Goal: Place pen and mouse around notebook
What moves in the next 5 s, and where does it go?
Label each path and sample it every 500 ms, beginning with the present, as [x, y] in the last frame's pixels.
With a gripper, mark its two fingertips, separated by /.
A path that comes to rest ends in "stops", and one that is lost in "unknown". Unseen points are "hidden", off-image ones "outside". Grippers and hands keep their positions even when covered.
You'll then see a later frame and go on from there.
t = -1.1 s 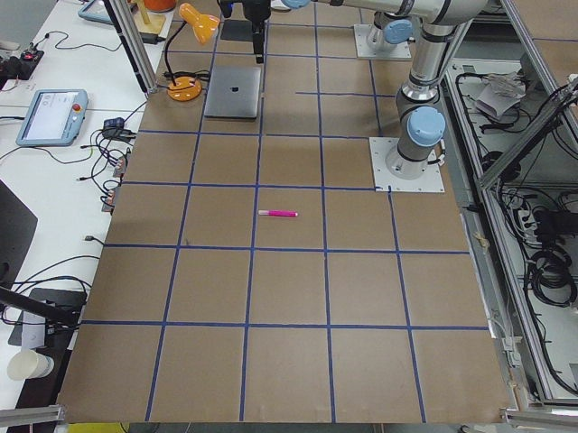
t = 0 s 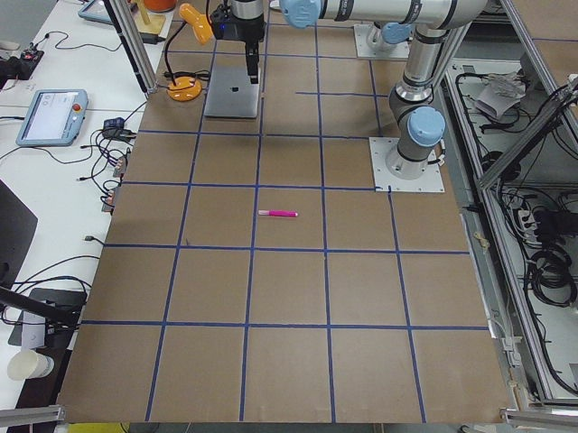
pink pen: [278, 214] [278, 214] [278, 214] [278, 213] [278, 212] [277, 210] [273, 171] [268, 127] [270, 102] [281, 97] [292, 93]
white computer mouse: [280, 5] [280, 5] [280, 5] [280, 5] [280, 5] [280, 5] [268, 4] [255, 3] [247, 7] [245, 16] [243, 26]
right gripper: [254, 84]/[254, 75] [260, 144]/[260, 134] [265, 204]/[266, 193] [270, 214]/[271, 206] [275, 216]/[275, 210] [274, 214]/[274, 209] [272, 174]/[269, 170] [269, 130]/[264, 126] [274, 103]/[266, 100] [286, 97]/[275, 95] [298, 91]/[284, 89]
left gripper: outside outside outside outside [282, 7]/[282, 2] [282, 6]/[282, 1] [270, 7]/[270, 1] [257, 8]/[257, 2] [247, 11]/[247, 4] [242, 16]/[242, 9] [238, 21]/[238, 13]

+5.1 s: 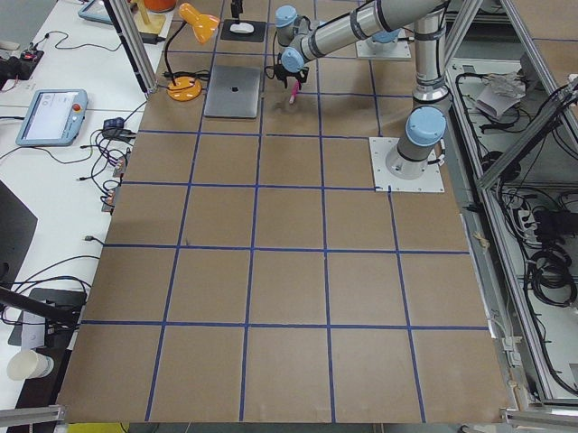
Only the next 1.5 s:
right gripper: [301, 89]/[286, 88] [300, 73]/[280, 67] [289, 71]/[277, 63] [276, 69]/[274, 59]

